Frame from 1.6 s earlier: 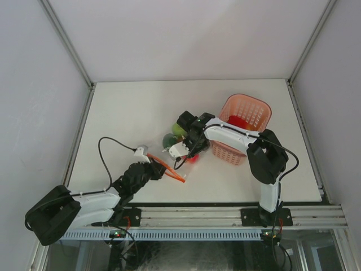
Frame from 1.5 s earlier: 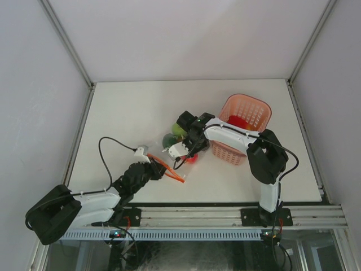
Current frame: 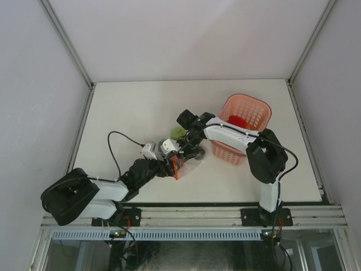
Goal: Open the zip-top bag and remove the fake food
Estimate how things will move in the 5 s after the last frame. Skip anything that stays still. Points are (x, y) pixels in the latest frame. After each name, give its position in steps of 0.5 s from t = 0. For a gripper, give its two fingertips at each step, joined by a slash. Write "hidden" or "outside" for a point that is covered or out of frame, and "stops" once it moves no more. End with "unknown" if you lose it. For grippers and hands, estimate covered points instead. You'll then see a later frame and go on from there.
clear zip-top bag with orange seal: (180, 154) (180, 154) (179, 154) (175, 154) (171, 154) stops
red apple: (177, 163) (174, 162) (171, 163) (162, 167) (154, 171) (150, 170) (156, 151) (159, 133) (166, 128) (175, 131) (176, 132)
robot's left gripper: (169, 162)/(181, 162) (170, 162)/(180, 161) (165, 162)/(175, 161) (155, 166)/(166, 165) (147, 171)/(159, 169) (144, 170)/(156, 168) (154, 149)/(161, 149) (162, 129)/(161, 131) (169, 124)/(164, 125) (179, 129)/(174, 129) (180, 129)/(175, 130)
robot's right gripper: (183, 162)/(182, 160) (183, 162)/(182, 160) (184, 158)/(184, 156) (185, 157)/(184, 155) (184, 156)/(183, 154) (180, 153)/(180, 150) (182, 150)/(179, 141) (187, 144)/(183, 127) (187, 143)/(179, 121) (177, 144)/(170, 121) (173, 143)/(169, 125)

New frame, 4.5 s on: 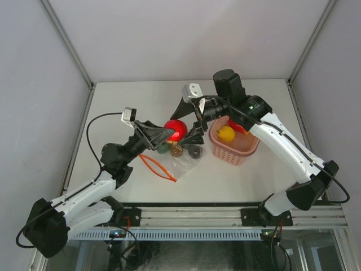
red apple: (175, 131) (176, 132) (179, 133) (192, 130) (217, 114) (233, 106) (238, 105) (242, 107) (244, 115) (249, 120) (243, 136)
robot's left gripper: (179, 129)/(174, 129) (180, 129)/(175, 130) (178, 131)/(173, 131) (168, 137)/(165, 139) (157, 141)/(159, 142) (155, 151)/(162, 150) (149, 157)/(159, 155) (144, 161)/(156, 158) (143, 163)/(155, 160) (144, 164)/(155, 160) (147, 164)/(153, 161)
robot's right gripper: (177, 144)/(170, 121) (173, 143)/(169, 125) (175, 145)/(170, 127) (190, 140)/(185, 122) (215, 121)/(215, 104) (228, 113)/(234, 98) (231, 111)/(239, 99) (236, 111)/(247, 101) (237, 116)/(249, 107) (238, 117)/(253, 106) (238, 117)/(254, 106)

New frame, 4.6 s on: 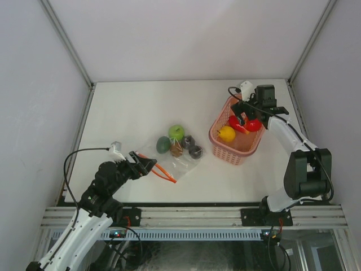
red apple: (253, 124) (239, 141) (228, 145) (225, 142) stops
brown kiwi: (176, 150) (176, 150) (176, 150) (176, 150) (176, 150) (176, 150) (176, 150) (176, 150) (174, 152) (172, 155) (170, 157)
dark purple plum: (195, 152) (195, 152) (195, 152) (195, 152) (195, 152) (195, 152) (195, 152) (195, 152) (194, 154) (193, 157) (191, 160)
dark purple plum: (188, 142) (188, 142) (188, 142) (188, 142) (188, 142) (188, 142) (188, 142) (188, 142) (187, 144) (186, 148) (185, 150)
robot's left gripper: (144, 164)/(155, 160) (150, 164)/(152, 163) (152, 167)/(153, 167) (152, 166)/(156, 165) (149, 166)/(153, 164) (148, 171)/(149, 171) (150, 169)/(151, 169) (155, 165)/(156, 165) (157, 165)/(159, 164) (158, 163)/(161, 162) (159, 162)/(160, 161)
robot's right gripper: (238, 118)/(254, 106) (237, 116)/(253, 104) (230, 113)/(244, 97) (213, 123)/(216, 100) (191, 148)/(181, 127) (182, 151)/(171, 135) (183, 153)/(173, 142) (181, 150)/(175, 142) (180, 151)/(176, 147) (175, 154)/(173, 152) (177, 158)/(173, 154)

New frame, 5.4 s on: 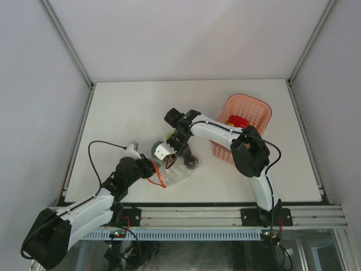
brown kiwi: (169, 159) (169, 159) (167, 161) (166, 161) (164, 162) (162, 163) (163, 163) (163, 163) (163, 163) (162, 164) (159, 168)
robot's right gripper: (175, 156)/(171, 152) (174, 155)/(169, 150) (173, 157)/(170, 155) (172, 156)/(171, 155) (170, 159)/(169, 158) (168, 162)/(167, 161) (168, 162)/(167, 161) (169, 161)/(167, 159) (167, 162)/(164, 159) (167, 162)/(166, 160) (173, 157)/(172, 155)

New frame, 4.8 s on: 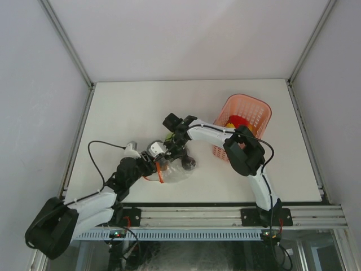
clear zip-top bag with orange seal: (167, 159) (168, 154) stops
brown kiwi: (161, 165) (156, 172) (150, 172) (145, 171) (146, 162) (155, 148) (171, 139) (187, 135) (194, 133) (203, 126) (222, 115)
dark green avocado: (155, 148) (158, 142) (158, 141) (159, 140) (159, 140) (159, 140) hidden hidden hidden hidden hidden
green apple: (172, 139) (175, 133) stops
dark purple plum: (188, 163) (191, 154) stops
dark purple plum: (182, 152) (184, 143) stops
robot's left gripper: (157, 162)/(163, 160) (151, 170)/(157, 168) (145, 169)/(152, 166) (139, 169)/(145, 165) (139, 163)/(145, 160) (154, 143)/(156, 142) (176, 136)/(177, 135) (190, 130)/(192, 129) (194, 129)/(195, 128) (190, 129)/(192, 126) (167, 134)/(174, 132)
robot's right gripper: (171, 161)/(170, 159) (175, 148)/(174, 146) (174, 146)/(173, 144) (168, 142)/(167, 139) (171, 147)/(169, 142) (190, 136)/(187, 123) (204, 138)/(202, 118) (197, 144)/(195, 124) (193, 141)/(192, 127) (199, 137)/(199, 124) (219, 114)/(224, 104)

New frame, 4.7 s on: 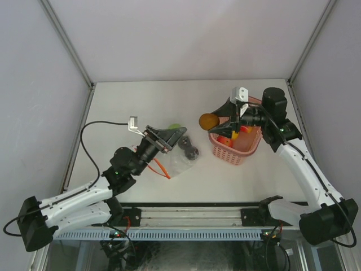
brown kiwi: (209, 121) (233, 109) (246, 102) (244, 107) (240, 119) (237, 133) (241, 142) (240, 148) stops
red-yellow mango: (240, 124) (240, 124) (241, 124) (241, 124) (244, 126) (249, 129) stops
robot's left gripper: (181, 130)/(185, 128) (156, 139)/(167, 138) (148, 154)/(161, 152) (143, 159)/(156, 157) (142, 163)/(155, 161) (139, 164)/(152, 162) (139, 166)/(152, 163) (139, 165)/(152, 162) (139, 162)/(149, 159) (143, 162)/(145, 161) (146, 163)/(146, 163)
robot's right gripper: (208, 128)/(210, 115) (230, 105)/(239, 98) (244, 103)/(254, 101) (239, 108)/(248, 104) (235, 124)/(240, 114) (240, 139)/(244, 132) (240, 143)/(248, 131) (240, 139)/(250, 125) (217, 123)/(223, 103) (180, 140)/(177, 120) (170, 142)/(170, 131)

